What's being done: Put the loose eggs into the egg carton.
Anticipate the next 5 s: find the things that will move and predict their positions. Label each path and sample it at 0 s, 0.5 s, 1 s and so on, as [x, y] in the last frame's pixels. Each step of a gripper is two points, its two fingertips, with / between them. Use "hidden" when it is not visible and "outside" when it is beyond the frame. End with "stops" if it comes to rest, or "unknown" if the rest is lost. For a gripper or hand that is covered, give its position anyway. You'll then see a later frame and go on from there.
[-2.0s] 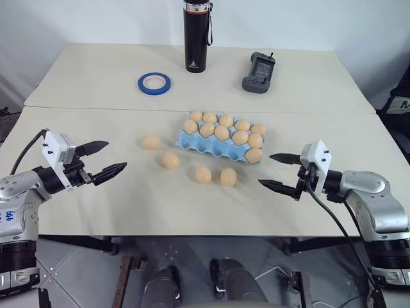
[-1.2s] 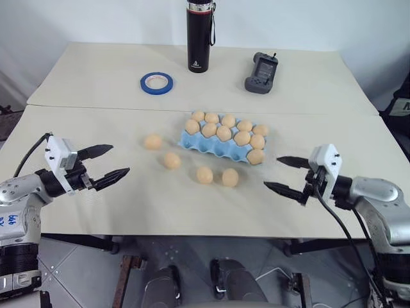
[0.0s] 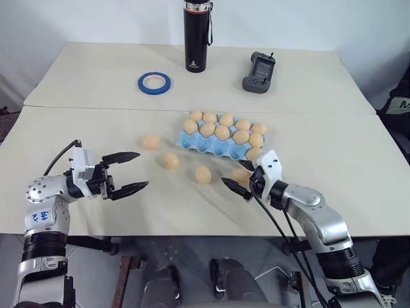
brown egg: [240, 176] [241, 178] [242, 140] [240, 141] [239, 147] [237, 149] [237, 149] [237, 149] hidden hidden hidden
brown egg: [203, 175] [203, 175] [203, 175] [204, 175] [204, 174] [203, 173] [203, 173] [204, 173] [208, 147] [214, 135] [217, 142]
left gripper: [141, 155]/[149, 182] [140, 156]/[149, 183] [140, 153]/[149, 181] [136, 151]/[146, 178] [132, 149]/[143, 176] [126, 147]/[138, 173] [122, 148]/[135, 175] [120, 150]/[134, 177] [120, 151]/[134, 178] [117, 151]/[133, 178] [111, 153]/[129, 177]
right gripper: [238, 161]/[221, 178] [236, 168]/[225, 179] [238, 132]/[225, 144] [240, 143]/[228, 159] [247, 164]/[236, 187] [251, 180]/[242, 207] [224, 170]/[212, 193] [205, 161]/[192, 180] [206, 137]/[194, 150] [222, 128]/[211, 143] [241, 142]/[230, 163]

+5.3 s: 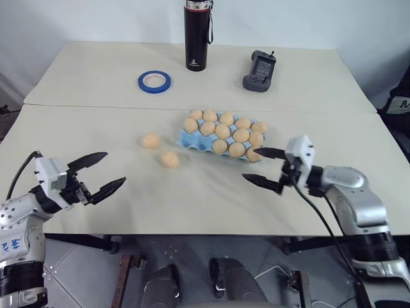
brown egg: [236, 150] [237, 150] [238, 150] [239, 150] [241, 150] [243, 150] [243, 150] [243, 150] [243, 150] [243, 150] [249, 151]
brown egg: [219, 146] [219, 146] [220, 146] [222, 146] [224, 146] [225, 146] [226, 146] [226, 146] [227, 146] [227, 146] [232, 147]
brown egg: [170, 159] [170, 159] [172, 159] [173, 159] [177, 157] [178, 156] [176, 152] [175, 151] [179, 152] [183, 150] [203, 137]
brown egg: [151, 141] [151, 140] [153, 140] [155, 140] [158, 140] [160, 139] [161, 139] [161, 139] [161, 139] hidden [167, 139]
left gripper: [108, 153]/[126, 177] [118, 153]/[140, 173] [139, 148]/[163, 164] [158, 146]/[184, 159] [173, 146]/[187, 153] [180, 147]/[185, 149] [179, 140]/[197, 148] [169, 141]/[193, 148] [172, 145]/[194, 151] [181, 140]/[196, 145] [199, 129]/[216, 134]
right gripper: [252, 150]/[242, 175] [271, 156]/[261, 180] [278, 156]/[267, 180] [282, 154]/[271, 178] [282, 153]/[270, 177] [283, 153]/[270, 176] [283, 155]/[271, 178] [282, 155]/[270, 177] [283, 157]/[270, 178] [290, 157]/[276, 178] [288, 156]/[273, 178]

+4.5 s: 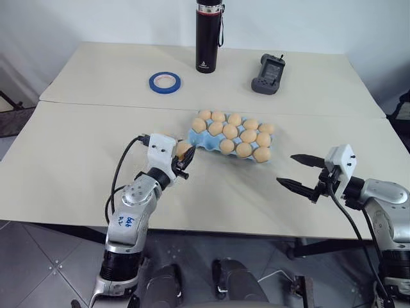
brown egg: [183, 150] [203, 137] [214, 140] [214, 143] [215, 142] [217, 143] [215, 143] stops
brown egg: hidden [167, 139] [166, 139] [164, 139] [165, 139] [167, 139] [165, 139] [166, 138] [173, 130] [189, 124] [198, 137]
left gripper: [181, 140]/[196, 145] [199, 129]/[216, 134] [209, 128]/[234, 138] [195, 138]/[218, 154] [126, 154]/[151, 166] [120, 141]/[146, 151] [152, 128]/[172, 138] [159, 130]/[176, 137] [171, 122]/[186, 130] [188, 113]/[201, 126] [190, 123]/[203, 140]
right gripper: [290, 157]/[276, 178] [288, 156]/[273, 178] [288, 156]/[273, 178] [287, 156]/[273, 178] [286, 153]/[273, 177] [285, 149]/[272, 173] [284, 149]/[270, 173] [286, 151]/[272, 174] stops

